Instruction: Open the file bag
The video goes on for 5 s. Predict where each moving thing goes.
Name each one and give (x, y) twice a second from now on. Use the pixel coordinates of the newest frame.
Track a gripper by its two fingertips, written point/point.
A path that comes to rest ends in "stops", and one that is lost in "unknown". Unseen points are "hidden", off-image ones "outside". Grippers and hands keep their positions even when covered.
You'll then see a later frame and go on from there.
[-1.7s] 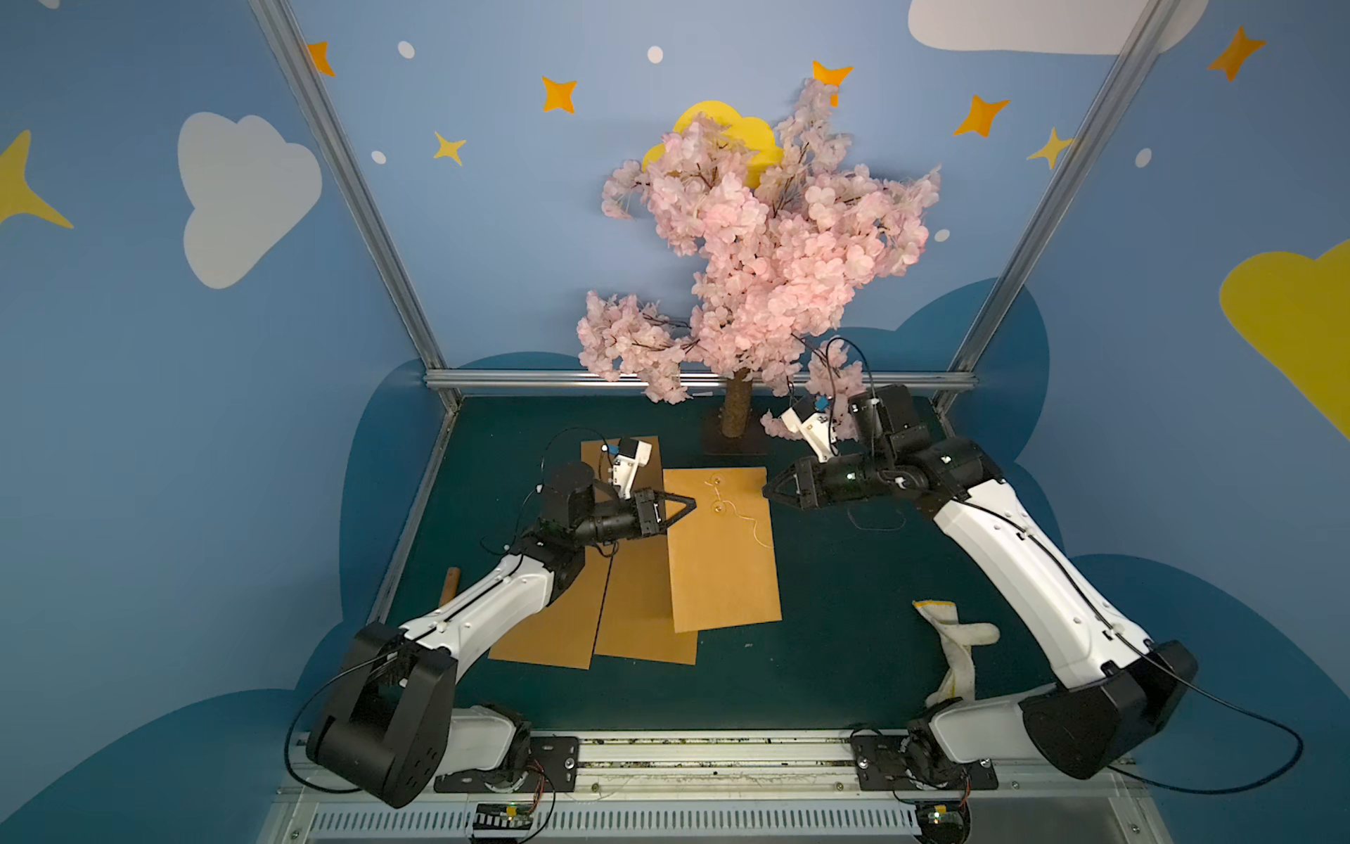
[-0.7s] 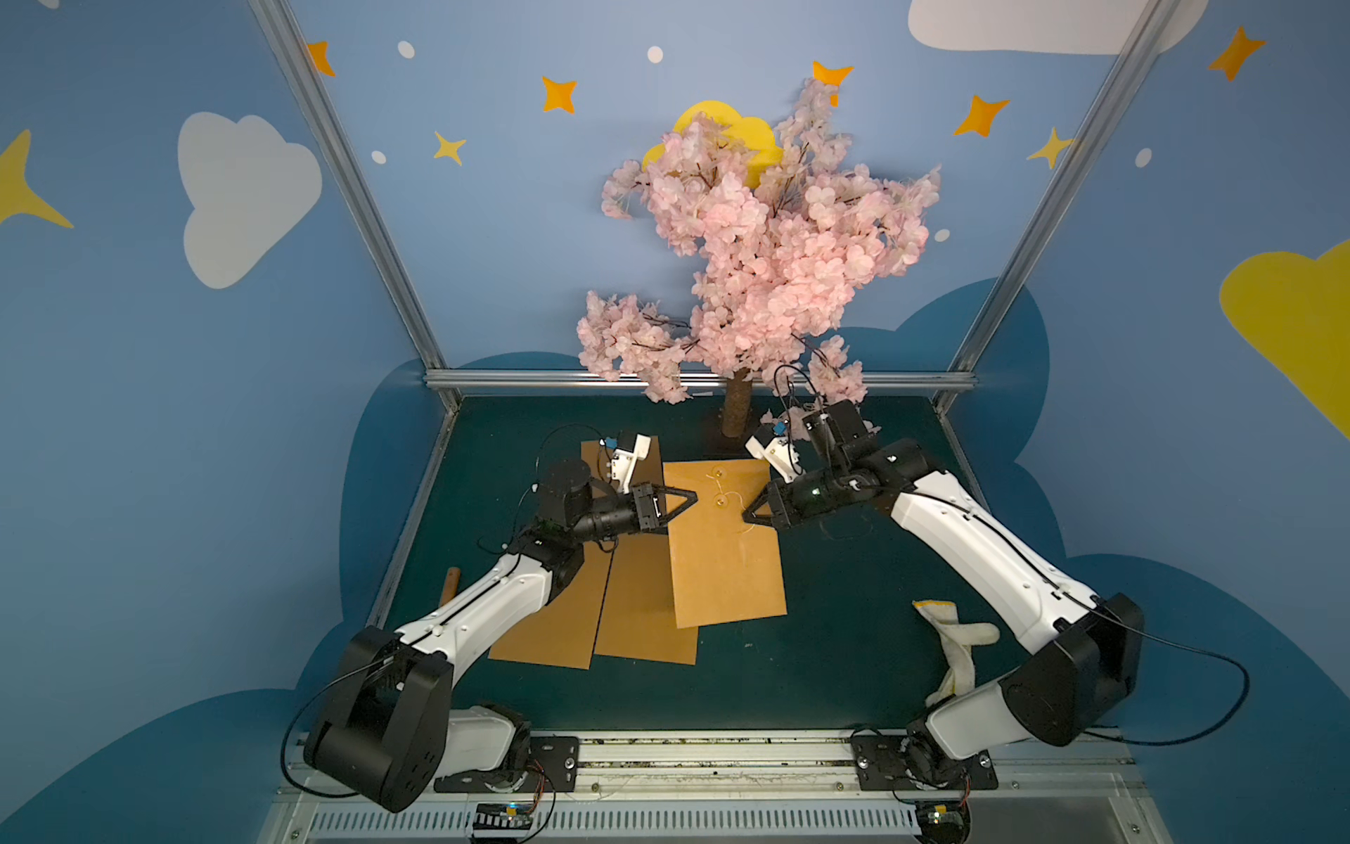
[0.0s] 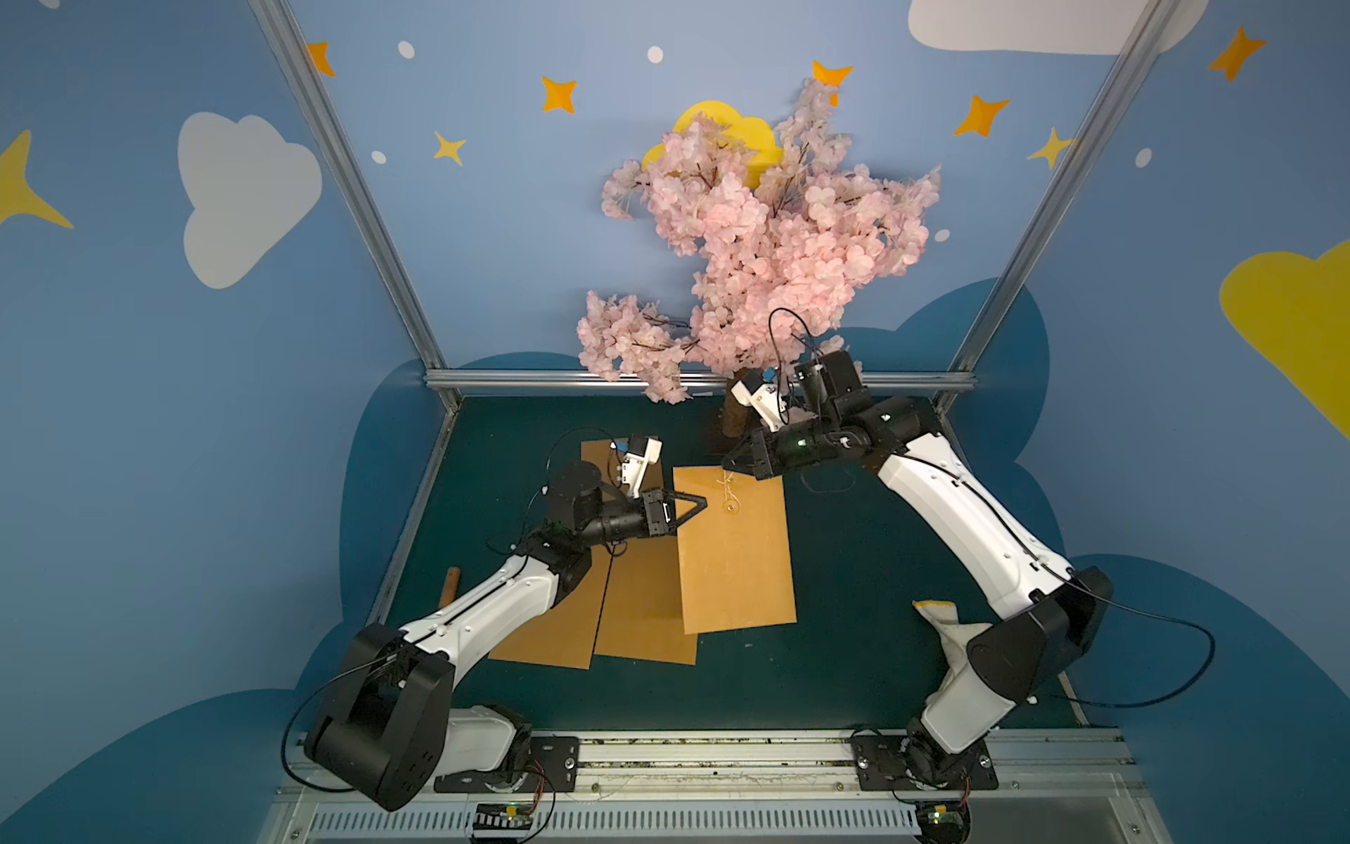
brown paper file bag: (734, 549) (727, 526) (722, 510) (718, 518) (721, 528) (726, 532) (730, 538) (728, 533) (736, 538) stops
robot's left gripper: (704, 503)/(704, 503) (698, 476)/(698, 476) (689, 467)/(689, 467) (684, 474)/(684, 474) (687, 487)/(687, 487) (692, 485)/(692, 485) (695, 495)/(695, 495) (689, 488)/(689, 488) (698, 498)/(698, 498) (701, 505)/(701, 505) (704, 510)/(705, 510)
robot's right gripper: (722, 465)/(722, 465) (688, 504)/(689, 504) (746, 519)/(746, 519) (787, 472)/(788, 472) (775, 482)/(789, 480) (769, 477)/(784, 476) (757, 472)/(771, 473) (754, 467)/(767, 471) (749, 452)/(758, 458) stops

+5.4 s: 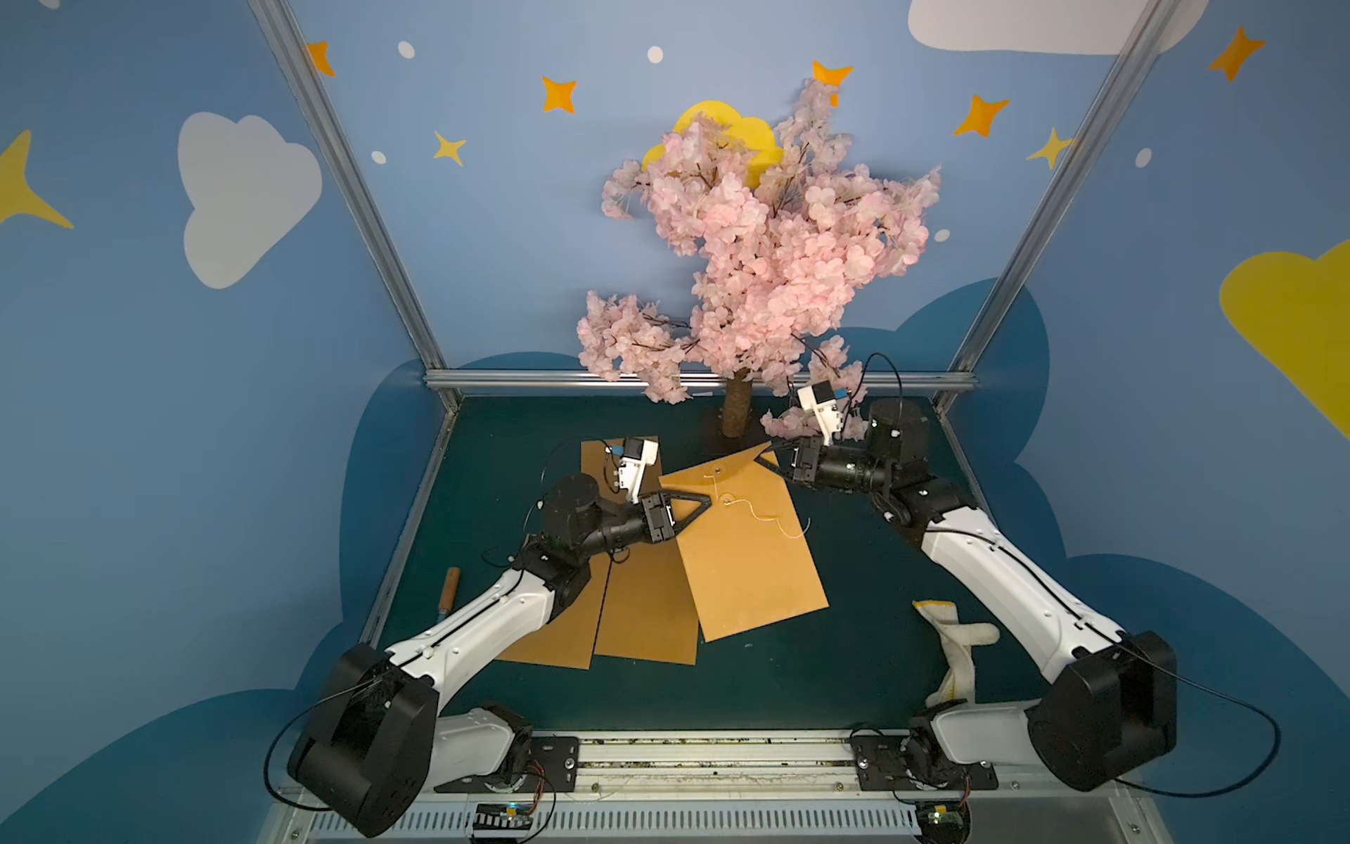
brown paper file bag: (745, 544) (746, 550) (745, 555) (745, 561) (737, 557) (730, 553) (738, 553) (770, 551) (810, 545) (839, 518) (850, 475)
robot's left gripper: (703, 502)/(709, 502) (697, 497)/(706, 497) (686, 487)/(698, 486) (687, 483)/(691, 483) (687, 471)/(687, 471) (679, 470)/(679, 470) (675, 475)/(686, 471) (649, 471)/(669, 469) (643, 474)/(664, 471) (639, 473)/(660, 469) (636, 464)/(656, 460)
robot's right gripper: (752, 455)/(752, 455) (750, 460)/(750, 460) (745, 474)/(745, 474) (745, 478)/(746, 478) (739, 489)/(742, 490) (742, 508)/(744, 509) (746, 510)/(746, 510) (792, 504)/(792, 504) (823, 519)/(823, 519) (863, 490)/(864, 490) (871, 436)/(871, 436)

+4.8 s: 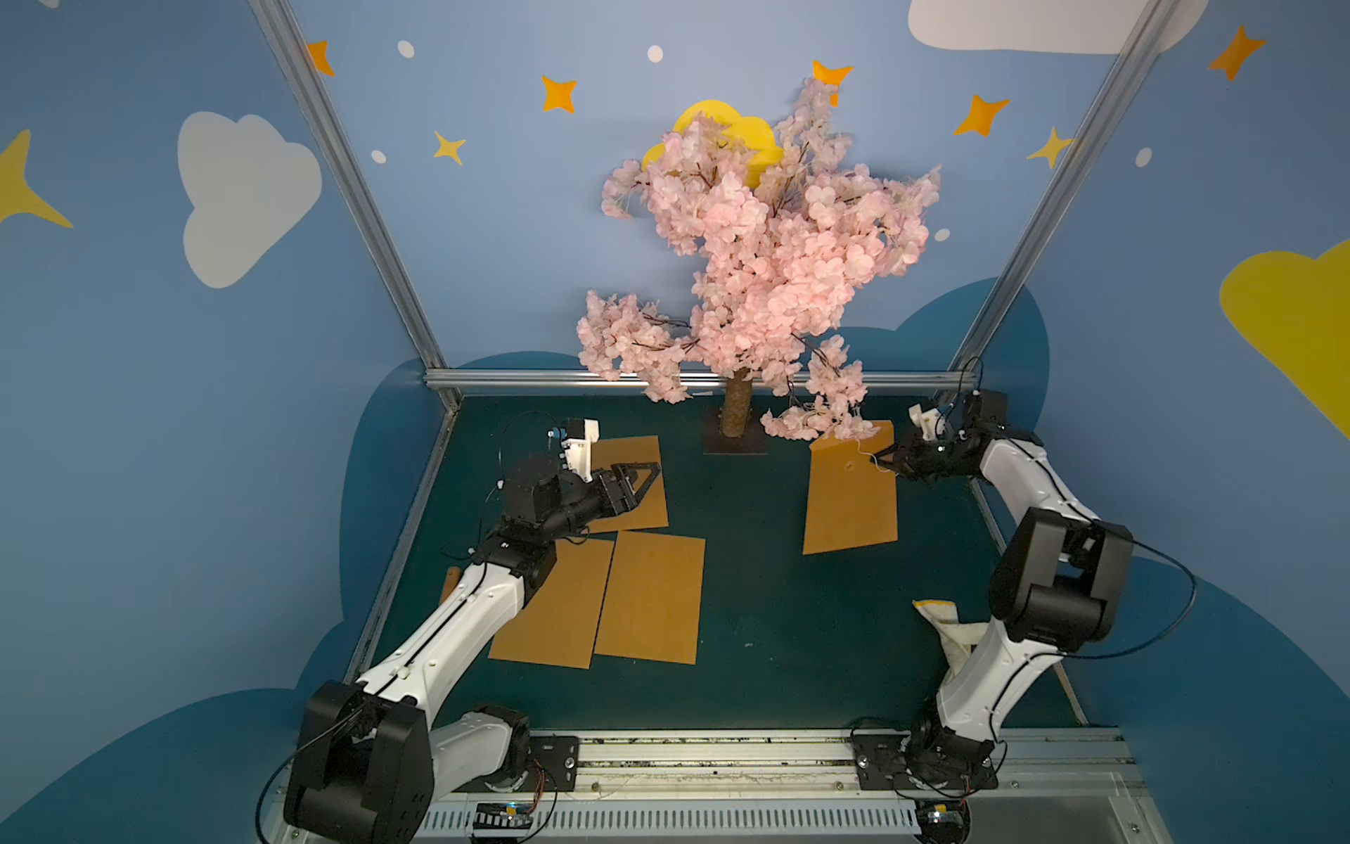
brown paper file bag: (852, 487) (848, 462) (827, 467) (818, 471) stops
robot's left gripper: (637, 472)/(657, 468) (636, 460)/(655, 454) (637, 461)/(656, 454) (637, 461)/(656, 455) (633, 472)/(654, 465) (604, 544)/(631, 536) (598, 587)/(613, 582) (601, 592)/(616, 587) stops
robot's right gripper: (873, 459)/(873, 459) (865, 430)/(865, 430) (839, 447)/(844, 452) (842, 444)/(852, 454) (861, 437)/(876, 445) (845, 518)/(865, 526) (758, 573)/(780, 576) (701, 589)/(723, 592) (688, 583)/(709, 587) stops

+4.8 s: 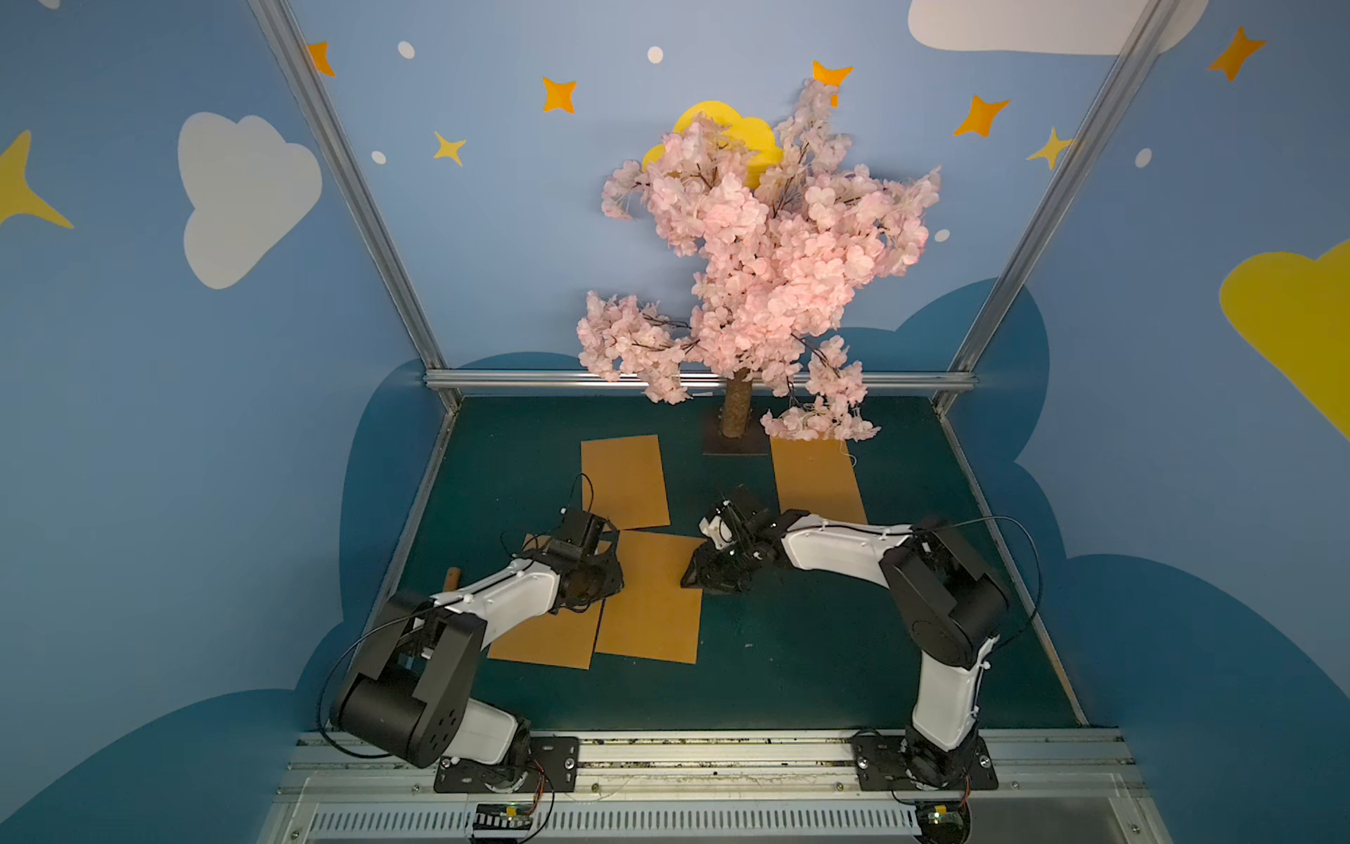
brown paper file bag: (652, 595) (653, 592) (657, 586) (662, 577) (682, 561) (709, 537) (706, 539) (703, 536) (703, 527) stops
robot's left gripper: (609, 587)/(620, 583) (610, 587)/(613, 586) (612, 586)/(612, 585) (629, 574)/(629, 574) (621, 587)/(646, 577) (648, 527)/(664, 514) (668, 507)/(675, 499) (666, 494)/(666, 494) (652, 486)/(652, 486) (636, 507)/(652, 495) (634, 476)/(664, 469)
robot's right gripper: (682, 585)/(701, 590) (681, 583)/(700, 590) (682, 579)/(696, 585) (666, 569)/(675, 572) (687, 574)/(687, 574) (725, 538)/(725, 538) (723, 542)/(724, 542) (719, 539)/(727, 540) (731, 557)/(736, 558) (735, 546)/(735, 546) (734, 559)/(734, 559)

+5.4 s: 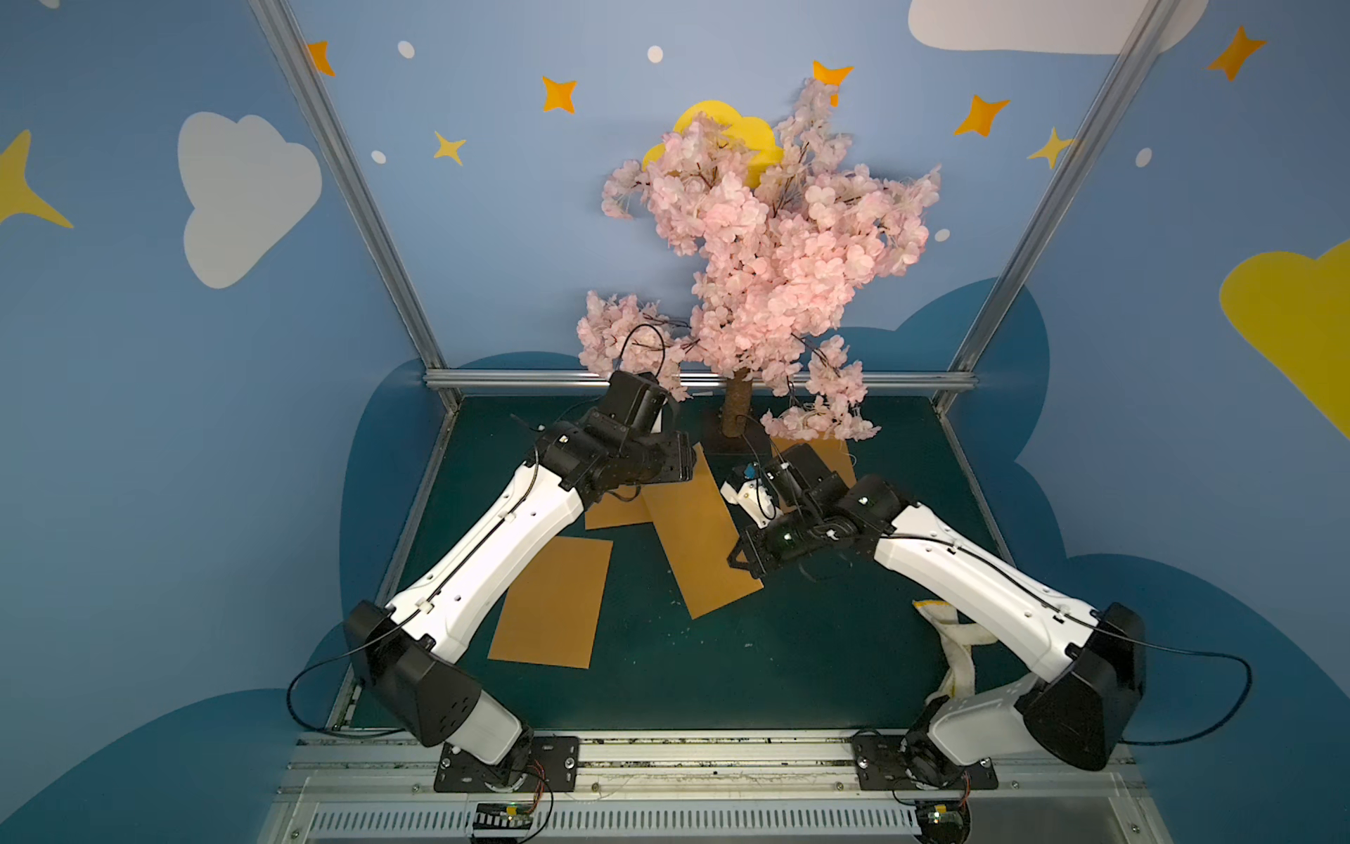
brown paper file bag: (698, 530) (700, 527) (702, 523) (707, 521) (720, 515) (717, 513) (722, 519) (743, 522) stops
robot's left gripper: (658, 460)/(691, 457) (669, 459)/(701, 454) (677, 466)/(704, 462) (683, 468)/(703, 465) (695, 467)/(696, 467) (686, 455)/(687, 454) (678, 458)/(678, 458) (695, 465)/(695, 465) (696, 465)/(697, 465) (701, 474)/(704, 471) (704, 476)/(704, 476)
robot's right gripper: (730, 563)/(731, 563) (733, 566)/(734, 565) (730, 558)/(731, 558) (730, 558)/(730, 557) (731, 556)/(731, 556) (711, 563)/(736, 551) (763, 528)/(789, 525) (780, 493)/(799, 498) (769, 493)/(769, 493) (772, 484)/(772, 484) (776, 491)/(782, 494)

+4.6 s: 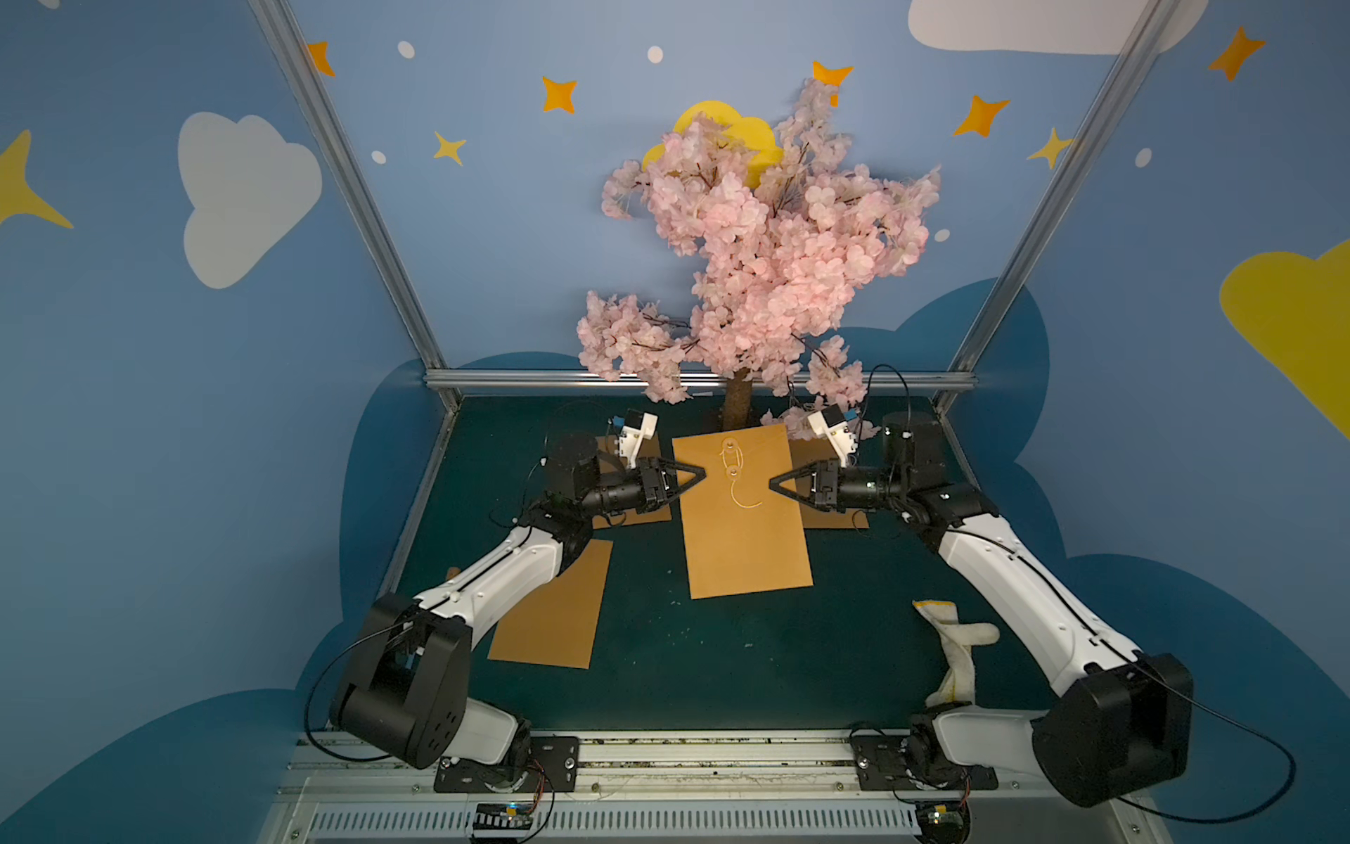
brown paper file bag: (742, 513) (741, 513) (739, 513) (737, 513) (736, 513) (736, 513) (738, 518) (757, 541) (761, 552) (755, 543) (747, 533)
robot's left gripper: (701, 477)/(704, 474) (702, 477)/(702, 477) (700, 475)/(700, 474) (700, 475)/(700, 475) (701, 474)/(701, 474) (701, 474)/(701, 474) (702, 479)/(702, 479) (724, 500)/(724, 500) (732, 512)/(732, 512) (718, 494)/(718, 494) (717, 491)/(717, 491)
robot's right gripper: (772, 483)/(772, 483) (781, 493)/(790, 495) (775, 507)/(783, 507) (756, 503)/(763, 504) (746, 509)/(751, 509) (746, 509)/(746, 509) (738, 514)/(738, 514) (715, 475)/(715, 475) (718, 467)/(718, 467) (754, 514)/(762, 511) (741, 524)/(751, 519)

